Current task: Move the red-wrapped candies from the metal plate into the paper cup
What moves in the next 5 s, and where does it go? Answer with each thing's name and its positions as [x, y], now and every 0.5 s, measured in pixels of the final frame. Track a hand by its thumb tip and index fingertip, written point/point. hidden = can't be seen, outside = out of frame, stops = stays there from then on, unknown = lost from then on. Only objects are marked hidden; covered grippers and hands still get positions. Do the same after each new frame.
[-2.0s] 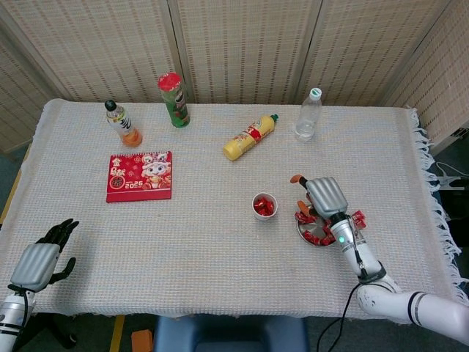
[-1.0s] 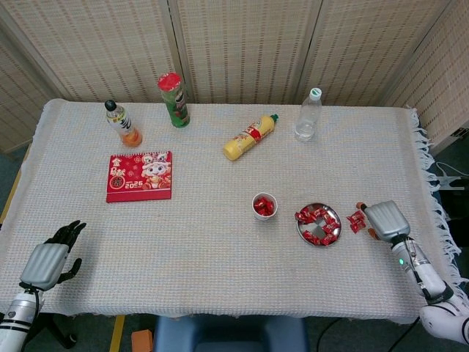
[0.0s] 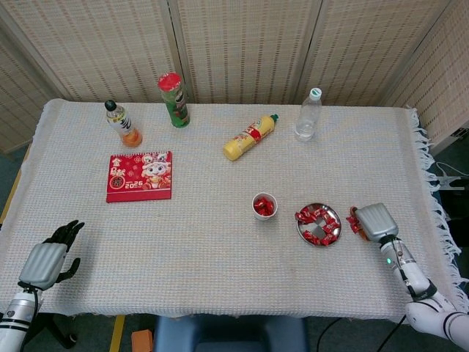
red-wrapped candy: [355, 218] [356, 221] [359, 219] [358, 218] [339, 208] [290, 196] [266, 200] [260, 203] stops
red-wrapped candy: [358, 226] [359, 227] [360, 226] [359, 224] [341, 213] [292, 201] [267, 205] stops
right robot hand: [360, 230]/[353, 213] [359, 230]/[354, 216] [359, 229]/[355, 218] [358, 227]/[355, 216] [338, 217]/[334, 205] [291, 205]/[287, 192] [269, 208]/[262, 195] [270, 206]/[261, 188] [299, 211]/[290, 194] [307, 221]/[299, 205] [306, 224]/[299, 210]

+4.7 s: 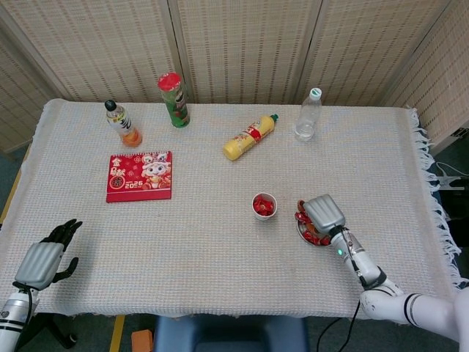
red-wrapped candy: [303, 218] [303, 218] [303, 218] [303, 219] [294, 211] [269, 205] [267, 202] stops
right robot hand: [308, 225]/[300, 209] [304, 223]/[298, 210] [303, 223]/[297, 212] [303, 224]/[298, 213] [293, 216]/[290, 204] [269, 210]/[265, 198] [270, 207]/[262, 187] [285, 208]/[274, 182] [306, 217]/[296, 195] [314, 226]/[305, 207] [311, 227]/[304, 211]

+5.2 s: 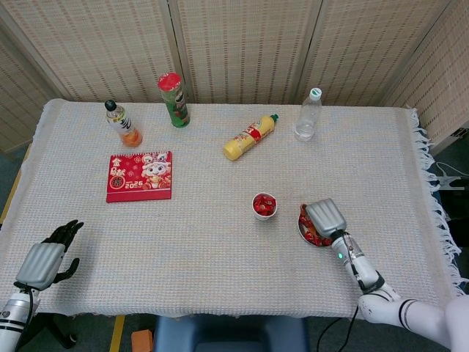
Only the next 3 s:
red-wrapped candy: [306, 220] [307, 221] [308, 219] [292, 209] [270, 205] stops
right robot hand: [309, 227]/[303, 213] [309, 227]/[304, 214] [310, 226]/[305, 213] [294, 215]/[290, 202] [271, 211]/[267, 197] [270, 206]/[259, 184] [293, 202]/[284, 170]

